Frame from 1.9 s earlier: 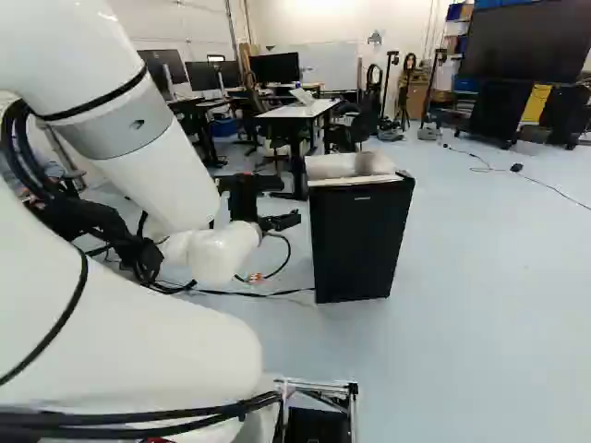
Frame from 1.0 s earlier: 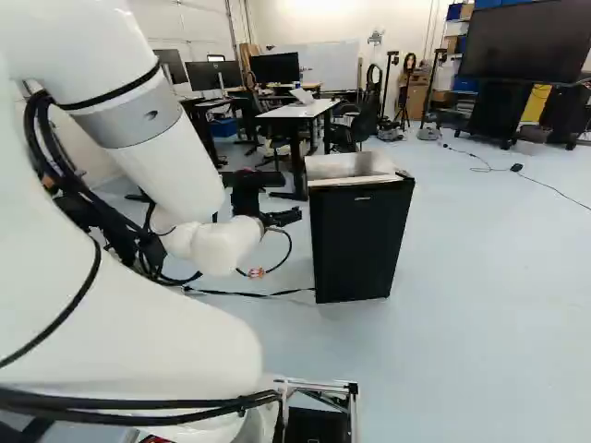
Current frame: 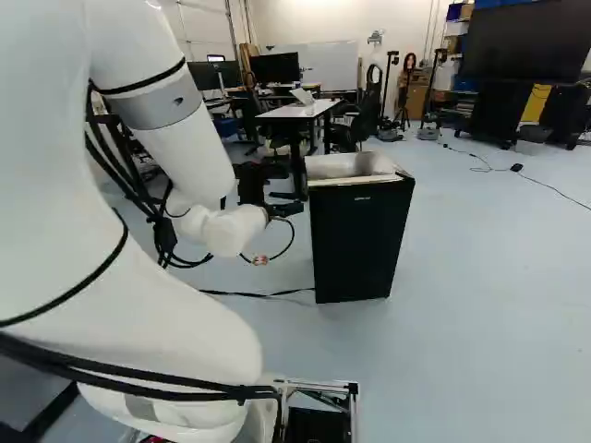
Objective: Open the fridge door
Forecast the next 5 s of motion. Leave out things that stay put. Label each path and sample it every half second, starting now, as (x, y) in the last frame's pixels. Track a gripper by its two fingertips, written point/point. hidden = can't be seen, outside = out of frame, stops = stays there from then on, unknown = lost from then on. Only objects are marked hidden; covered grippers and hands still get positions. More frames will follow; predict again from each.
robot's right gripper: (259, 202)/(298, 203) (265, 198)/(302, 200) (268, 194)/(304, 199) (271, 191)/(305, 198) (274, 187)/(306, 197) (278, 185)/(308, 198) (281, 188)/(308, 204) (285, 190)/(309, 210) (291, 199)/(310, 220) (294, 196)/(312, 217) (298, 191)/(315, 213)

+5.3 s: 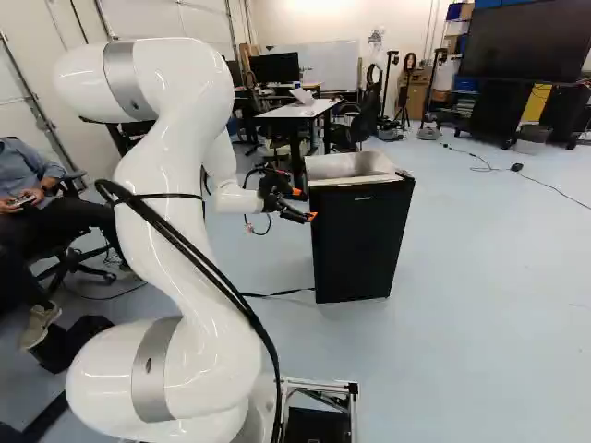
black mini fridge door: (358, 241) (358, 241) (358, 241) (358, 241) (358, 241) (358, 241) (358, 241) (358, 241) (359, 243) (364, 251) (375, 262)
robot's right gripper: (301, 194)/(317, 216) (304, 195)/(319, 218) (302, 194)/(317, 216) (300, 193)/(315, 215) (301, 190)/(316, 213) (302, 189)/(316, 211) (303, 188)/(317, 211) (306, 188)/(320, 211) (312, 191)/(326, 215) (329, 206)/(336, 235) (346, 229)/(342, 262)

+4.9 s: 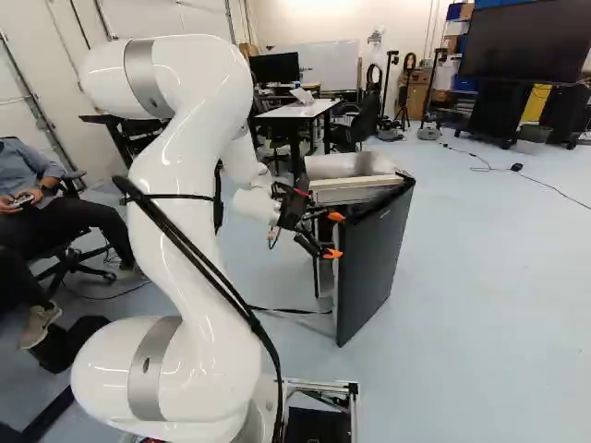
black mini fridge door: (370, 259) (393, 271) (420, 274) (426, 273) stops
robot's right gripper: (343, 224)/(342, 257) (354, 240)/(344, 276) (357, 236)/(348, 272) (359, 224)/(355, 259) (364, 214)/(366, 247) (363, 211)/(370, 241) (359, 209)/(371, 237) (357, 207)/(371, 235) (352, 202)/(368, 229) (340, 195)/(362, 219) (322, 190)/(350, 209)

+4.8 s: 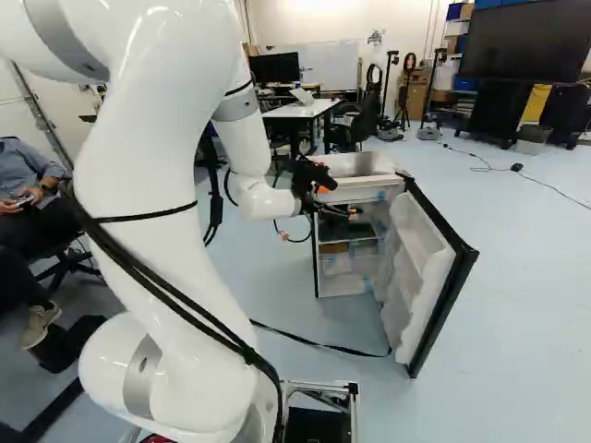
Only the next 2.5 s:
robot's right gripper: (330, 192)/(355, 213) (306, 190)/(338, 206) (284, 195)/(320, 205) (267, 203)/(306, 208) (257, 209)/(297, 211) (254, 211)/(295, 212)

